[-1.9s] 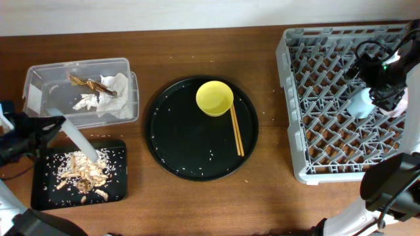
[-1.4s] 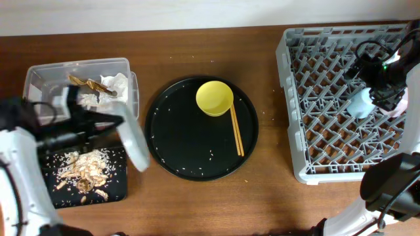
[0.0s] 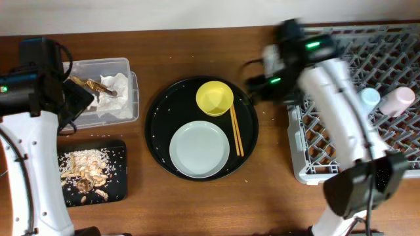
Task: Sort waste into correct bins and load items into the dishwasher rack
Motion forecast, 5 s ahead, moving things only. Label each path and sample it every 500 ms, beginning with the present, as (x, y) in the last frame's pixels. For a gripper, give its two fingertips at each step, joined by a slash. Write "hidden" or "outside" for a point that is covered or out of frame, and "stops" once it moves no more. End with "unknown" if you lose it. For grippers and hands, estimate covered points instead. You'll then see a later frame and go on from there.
grey plate: (199, 149) (198, 149) (229, 101) (268, 65) (298, 58) (322, 53) stops
yellow bowl: (215, 98) (215, 98) (215, 98) (215, 98) (215, 98) (215, 98) (224, 90) (297, 51) (393, 36) (371, 44) (374, 54)
robot's right gripper: (250, 102)/(282, 102) (216, 146)/(231, 140) (226, 126)/(226, 126) (366, 37)/(366, 37) (332, 46)/(345, 46) (178, 104)/(194, 94) (194, 109)/(201, 104) (310, 28)/(310, 28) (370, 36)/(370, 36) (365, 40)/(365, 40) outside

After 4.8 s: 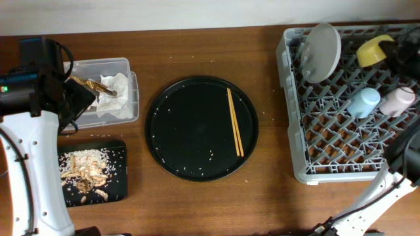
yellow bowl: (375, 50) (372, 58) (373, 63) (375, 64) stops
wooden chopstick: (233, 122) (233, 122) (233, 122) (233, 122) (233, 122) (233, 122) (238, 118) (259, 96) (287, 91) (299, 91) (299, 91)
robot's right gripper: (383, 43)/(383, 48) (385, 32)/(385, 32) (396, 57)/(396, 57) (275, 56)/(297, 60) (208, 117)/(227, 114) (215, 117)/(234, 115) (213, 118)/(232, 116) (232, 106)/(232, 106) (308, 58)/(320, 58) (252, 73)/(268, 70) (227, 118)/(238, 116)

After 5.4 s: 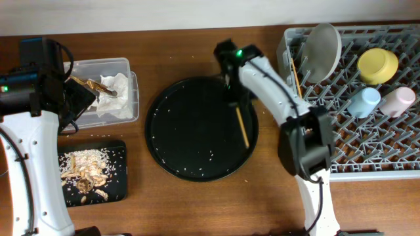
wooden chopstick: (240, 115) (277, 98) (300, 87) stops
robot's left gripper: (50, 132)/(79, 101) (50, 133)/(79, 101) (50, 132)/(79, 101) (50, 132)/(79, 100) (50, 132)/(79, 100) (50, 132)/(79, 100) (50, 132)/(79, 100) (95, 136)/(126, 122) (107, 153)/(139, 147) (101, 150)/(138, 149) (101, 150)/(138, 149)
robot's right gripper: (238, 105)/(238, 105) (300, 61)/(309, 62) (298, 91)/(307, 92) (287, 166)/(326, 163) (294, 146)/(325, 145) (302, 142)/(337, 140) stops

